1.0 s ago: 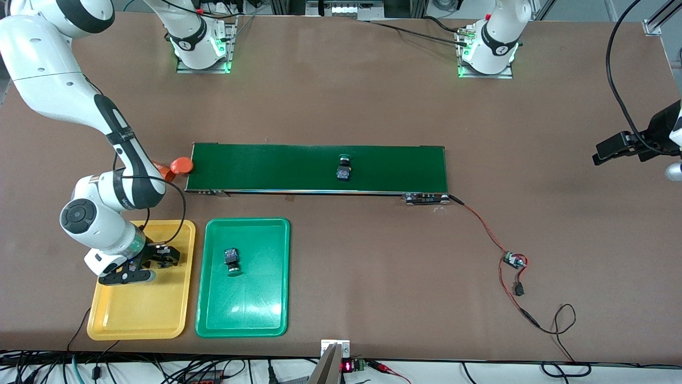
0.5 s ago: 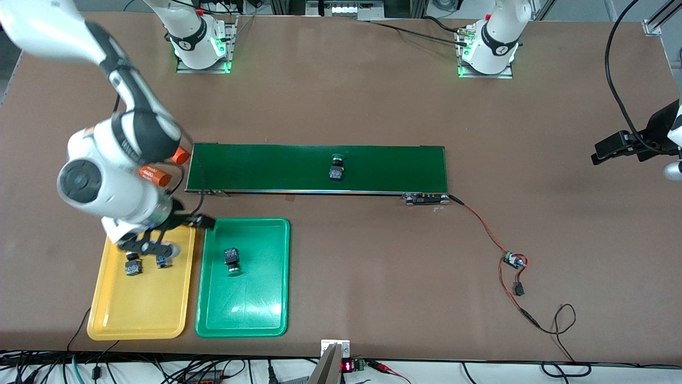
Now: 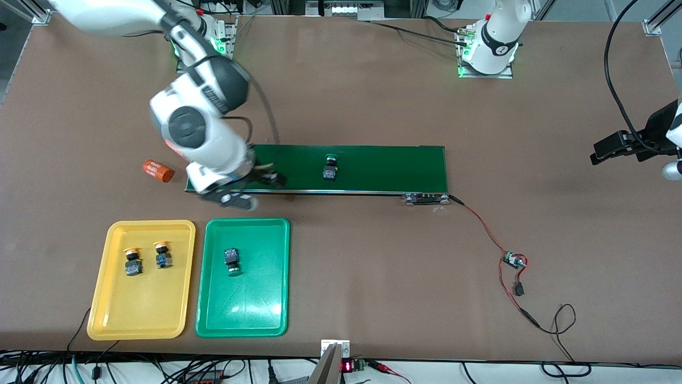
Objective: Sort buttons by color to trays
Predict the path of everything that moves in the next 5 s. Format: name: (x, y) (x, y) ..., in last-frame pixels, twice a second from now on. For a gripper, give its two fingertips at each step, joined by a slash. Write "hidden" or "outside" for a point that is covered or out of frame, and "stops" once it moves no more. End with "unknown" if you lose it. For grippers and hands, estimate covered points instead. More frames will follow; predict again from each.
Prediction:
green-capped black push button: (330, 167) (323, 167) (317, 167) (311, 170) (296, 189) (273, 226) (263, 251) stops
robot's right gripper: (249, 179)/(280, 186) (287, 162)/(316, 167) (293, 165)/(320, 171) (296, 175)/(319, 180) (289, 195)/(302, 198) (262, 236)/(276, 236) (257, 264)/(270, 263) (239, 268)/(266, 267) (203, 263)/(235, 264) (113, 212)/(152, 209) (48, 137)/(94, 136)

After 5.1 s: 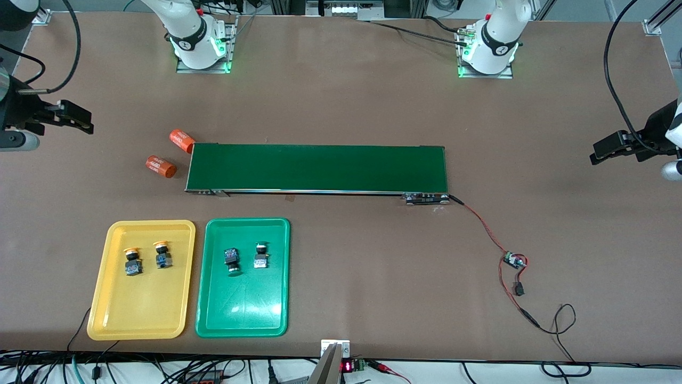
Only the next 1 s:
robot's right gripper: (45, 132)/(90, 131) (56, 135)/(97, 132) (64, 136)/(105, 134)

